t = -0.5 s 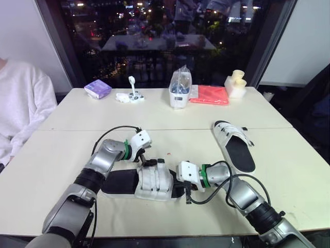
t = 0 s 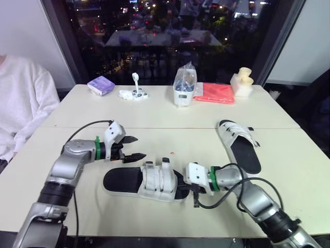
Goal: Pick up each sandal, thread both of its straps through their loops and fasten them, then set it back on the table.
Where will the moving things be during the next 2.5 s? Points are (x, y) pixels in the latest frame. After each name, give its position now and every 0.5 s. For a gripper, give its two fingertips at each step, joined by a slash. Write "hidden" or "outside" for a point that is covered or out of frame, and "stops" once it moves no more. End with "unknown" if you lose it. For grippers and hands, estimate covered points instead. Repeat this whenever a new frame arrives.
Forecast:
white sandal with black insole: (146, 182) (148, 181) (149, 180) (151, 166) (149, 144) (147, 136)
left gripper: (138, 139)/(146, 155) (152, 149)/(155, 161) (166, 160)/(163, 166) (169, 150)/(165, 156) (158, 127)/(158, 133) (149, 113)/(155, 124)
right gripper: (173, 185)/(173, 189) (182, 183)/(182, 185) (190, 180)/(190, 182) (193, 178)/(193, 180) (192, 176)/(192, 178) (191, 176)/(191, 178)

